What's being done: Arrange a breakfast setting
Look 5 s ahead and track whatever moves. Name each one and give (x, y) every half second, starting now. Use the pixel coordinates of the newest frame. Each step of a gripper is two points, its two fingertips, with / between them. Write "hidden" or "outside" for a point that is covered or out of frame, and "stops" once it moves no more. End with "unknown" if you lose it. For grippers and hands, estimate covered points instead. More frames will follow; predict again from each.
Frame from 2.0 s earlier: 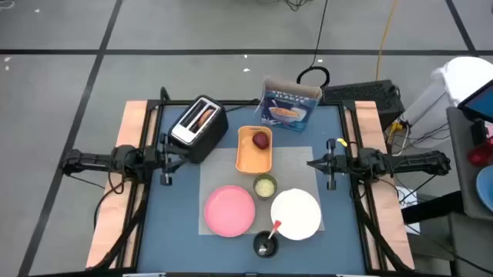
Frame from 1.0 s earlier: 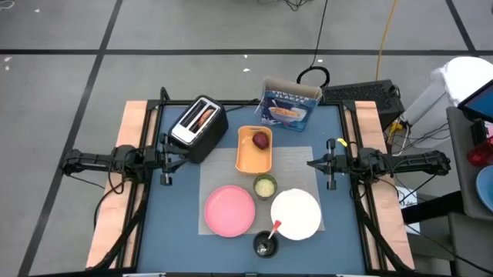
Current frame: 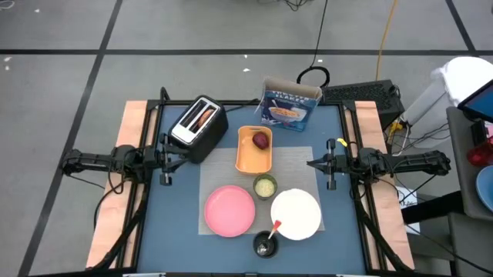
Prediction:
robot's left gripper: (189, 152)/(190, 160) (177, 143)/(177, 151) (196, 140)/(197, 148) (235, 131)/(237, 140) (247, 123)/(250, 132) (260, 94)/(265, 102) (272, 87)/(275, 95) (271, 85)/(273, 92) (275, 90)/(276, 98) (273, 93)/(275, 100) (272, 89)/(274, 96)

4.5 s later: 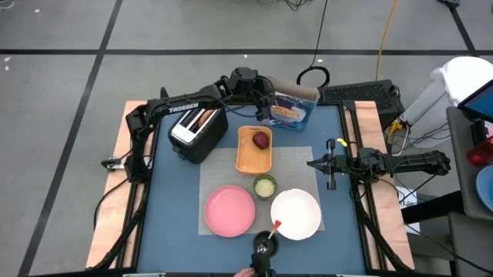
robot's left gripper: (273, 93)/(275, 100) (272, 89)/(274, 96) (272, 91)/(273, 94) (275, 93)/(275, 93) (277, 91)/(277, 92) (279, 91)/(279, 91) (280, 89)/(280, 89) (275, 80)/(275, 80) (264, 74)/(264, 74) (265, 81)/(265, 81) (266, 82)/(266, 82)
robot's right gripper: (306, 165)/(306, 165) (306, 165)/(306, 165) (306, 165)/(306, 165) (306, 165)/(306, 165) (306, 165)/(306, 165) (306, 165)/(306, 165) (308, 161)/(308, 161) (311, 160)/(311, 151) (312, 156)/(314, 141) (310, 150)/(314, 134) (305, 144)/(311, 128)

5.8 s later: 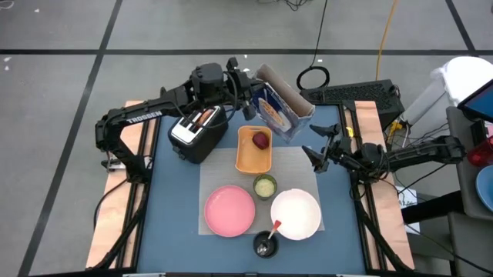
blue cereal box: (282, 103) (282, 103) (282, 103) (282, 106) (282, 108) (284, 108) (288, 106) (292, 107) (296, 108) stops
robot's left gripper: (266, 82)/(266, 82) (266, 82)/(266, 82) (266, 82)/(266, 82) (267, 86)/(267, 86) (267, 86)/(267, 86) (265, 81)/(268, 90) (236, 72)/(240, 82) (205, 102)/(208, 112) (218, 123)/(219, 131) (232, 129)/(234, 141) (244, 125)/(249, 143)
robot's right gripper: (302, 145)/(309, 126) (298, 138)/(306, 121) (284, 133)/(297, 116) (280, 127)/(290, 114) (281, 125)/(289, 115) (281, 125)/(288, 116) (285, 123)/(292, 114) (293, 124)/(296, 115) (299, 127)/(299, 117) stops

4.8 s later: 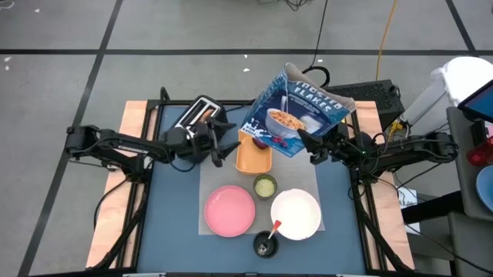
blue cereal box: (296, 110) (301, 111) (304, 112) stops
robot's left gripper: (237, 126)/(241, 143) (257, 122)/(262, 141) (266, 120)/(270, 141) (266, 121)/(270, 143) (265, 119)/(270, 142) (265, 121)/(269, 139) (265, 120)/(268, 138) (265, 121)/(268, 137) stops
robot's right gripper: (299, 128)/(299, 118) (305, 129)/(305, 117) (307, 131)/(307, 119) (304, 132)/(304, 120) (298, 134)/(298, 122) (297, 135)/(298, 123) (298, 135)/(298, 122) (298, 135)/(298, 122) (295, 140)/(295, 120) (295, 144)/(298, 123) (301, 145)/(302, 124)

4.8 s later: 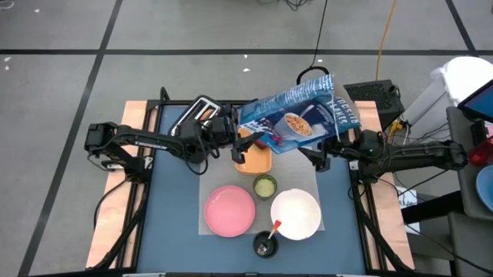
blue cereal box: (303, 115) (302, 116) (302, 116) (300, 117) (296, 118) (293, 119) (293, 120) (292, 120) (290, 118) (282, 134) (271, 161)
robot's left gripper: (260, 117)/(263, 133) (263, 123)/(266, 138) (263, 124)/(266, 139) (263, 123)/(266, 138) (264, 122)/(268, 145) (264, 123)/(268, 147) (264, 126)/(267, 144) (264, 126)/(267, 142) (261, 123)/(263, 139) (254, 135)/(254, 151) (246, 156)/(243, 173)
robot's right gripper: (299, 146)/(301, 125) (301, 145)/(302, 124) (297, 142)/(297, 126) (297, 141)/(297, 128) (294, 143)/(294, 131) (289, 143)/(289, 131) (289, 144)/(289, 130) (288, 146)/(288, 130) (291, 151)/(291, 130) (295, 156)/(295, 135) (298, 159)/(299, 138)

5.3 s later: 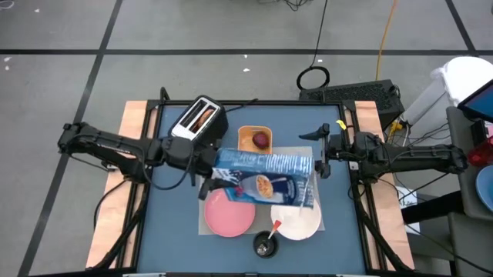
robot's right gripper: (298, 159)/(299, 137) (298, 159)/(299, 137) (298, 159)/(299, 137) (298, 159)/(299, 138) (297, 160)/(298, 138) (297, 160)/(298, 138) (299, 165)/(297, 144) (302, 170)/(298, 149) (301, 177)/(297, 160) (302, 182)/(297, 167) (309, 188)/(299, 171)

